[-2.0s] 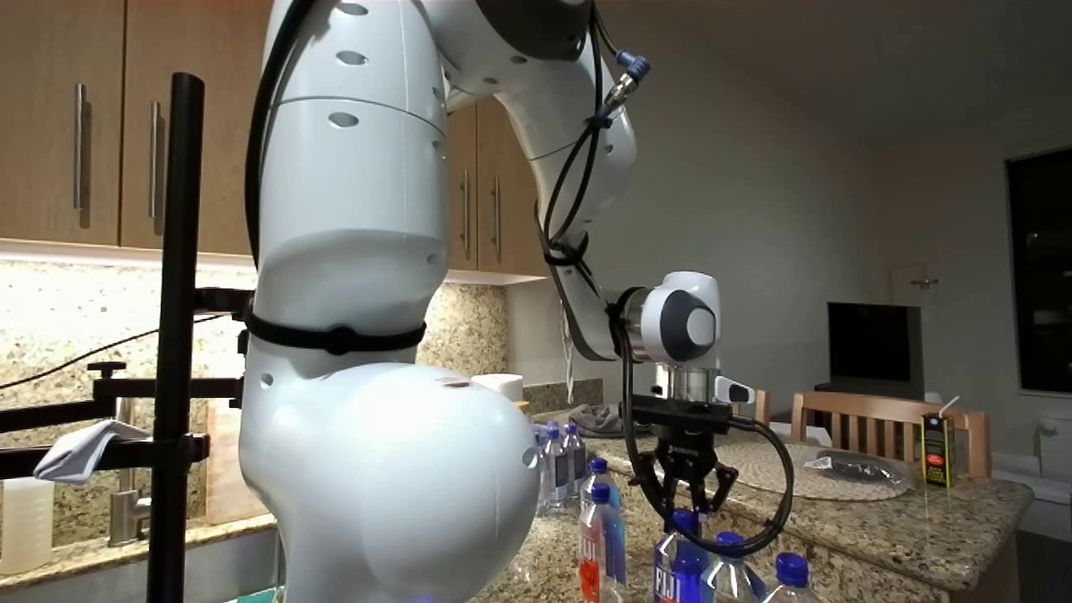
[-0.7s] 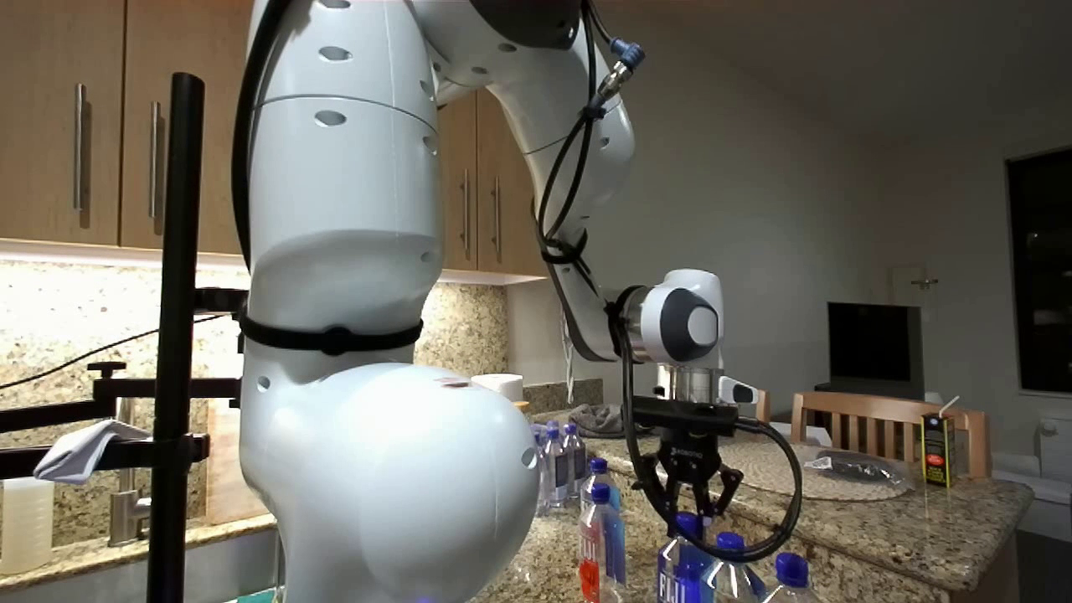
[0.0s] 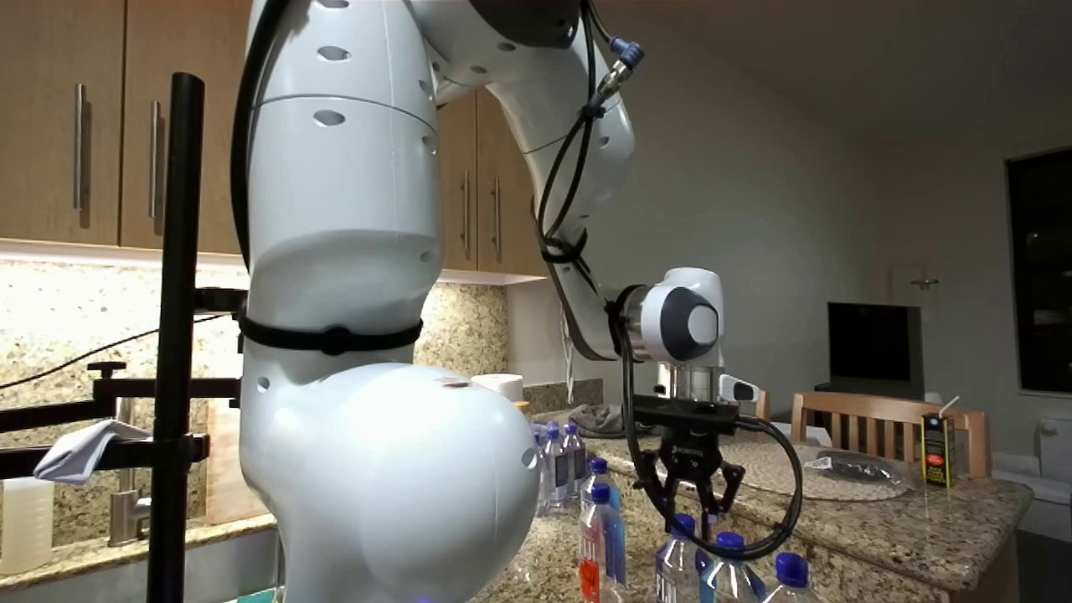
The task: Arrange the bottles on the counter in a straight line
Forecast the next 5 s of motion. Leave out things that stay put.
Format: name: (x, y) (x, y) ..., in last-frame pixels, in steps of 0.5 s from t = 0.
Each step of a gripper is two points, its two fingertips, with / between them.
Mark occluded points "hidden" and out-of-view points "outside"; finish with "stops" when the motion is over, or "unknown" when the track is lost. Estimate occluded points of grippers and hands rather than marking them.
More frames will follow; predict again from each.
blue-capped water bottle with red flower label: (601, 551) (601, 551) (601, 551) (601, 551) (601, 551) (606, 552) (615, 553) (625, 554) (632, 557) stops
gripper: (706, 541)/(673, 532) (724, 516)/(662, 503) (696, 477)/(636, 468) (641, 477)/(586, 468) (632, 501)/(579, 490) (619, 506)/(581, 497) (614, 504)/(595, 500) (630, 506)/(610, 503) (646, 512)/(626, 509) stops

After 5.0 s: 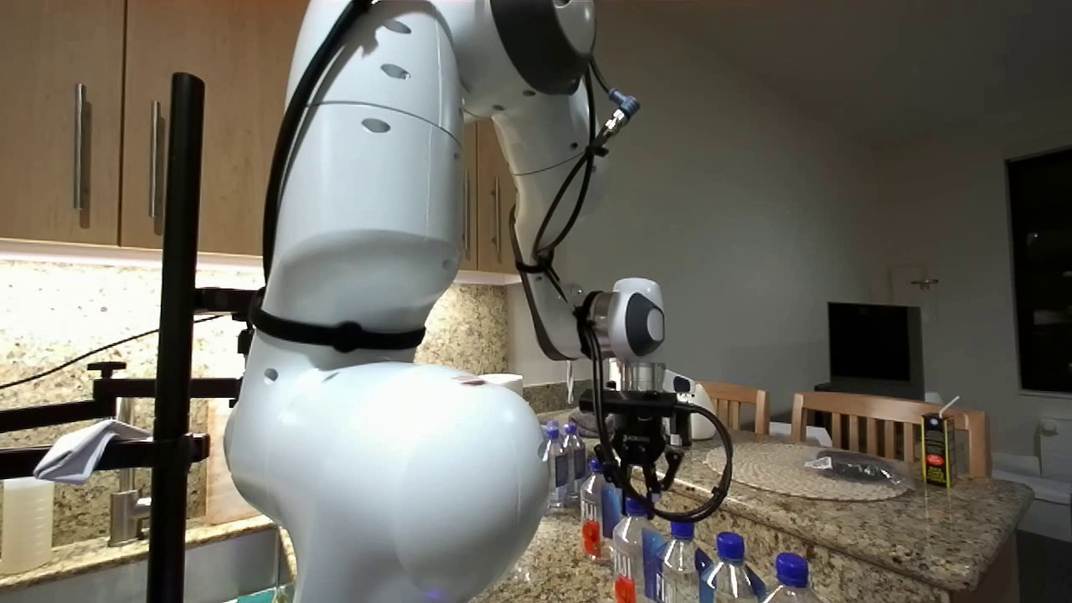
gripper: (650, 518)/(629, 515) (653, 521)/(631, 517) (666, 519)/(619, 511) (675, 500)/(619, 492) (677, 447)/(626, 444) (636, 457)/(591, 452) (624, 468)/(581, 462) (616, 482)/(590, 478) (607, 475)/(602, 475) (615, 475)/(601, 474) (624, 469)/(588, 466)

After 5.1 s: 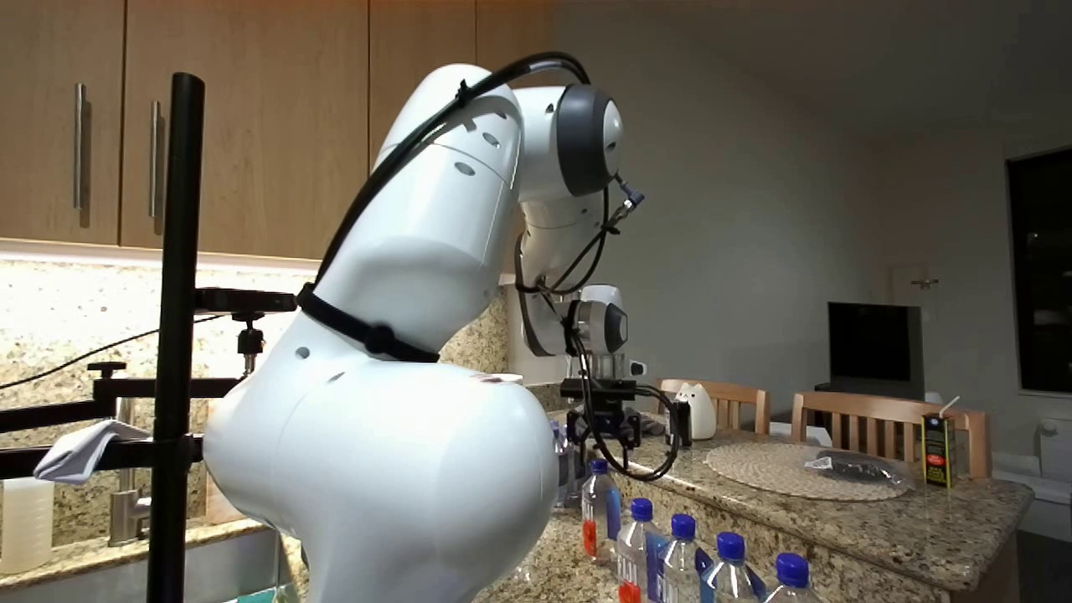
blue-capped water bottle with red flower label: (601, 514) (599, 514) (596, 516) (599, 520) (602, 527) (606, 545) (609, 547) stops
gripper: (624, 468)/(586, 465) (618, 472)/(582, 469) (605, 475)/(588, 474) (605, 471)/(588, 470) (610, 484)/(591, 483) (617, 501)/(598, 500) stops

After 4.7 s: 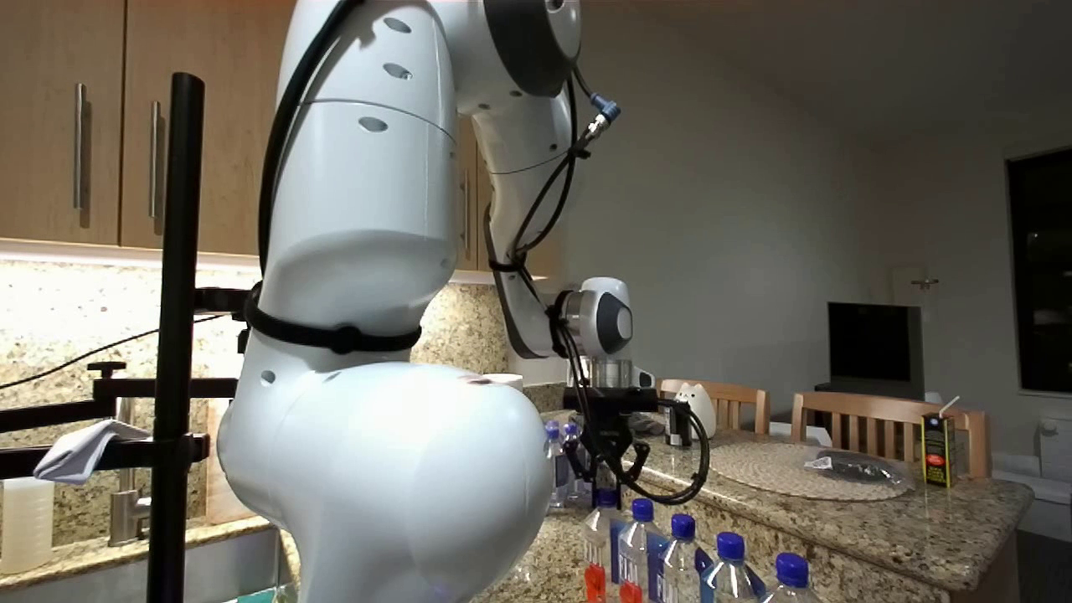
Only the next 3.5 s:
gripper: (618, 509)/(597, 508) (619, 509)/(598, 508) (624, 510)/(593, 510) (636, 507)/(580, 506) (648, 477)/(594, 477) (683, 424)/(628, 425) (678, 396)/(627, 393) (681, 384)/(638, 379)

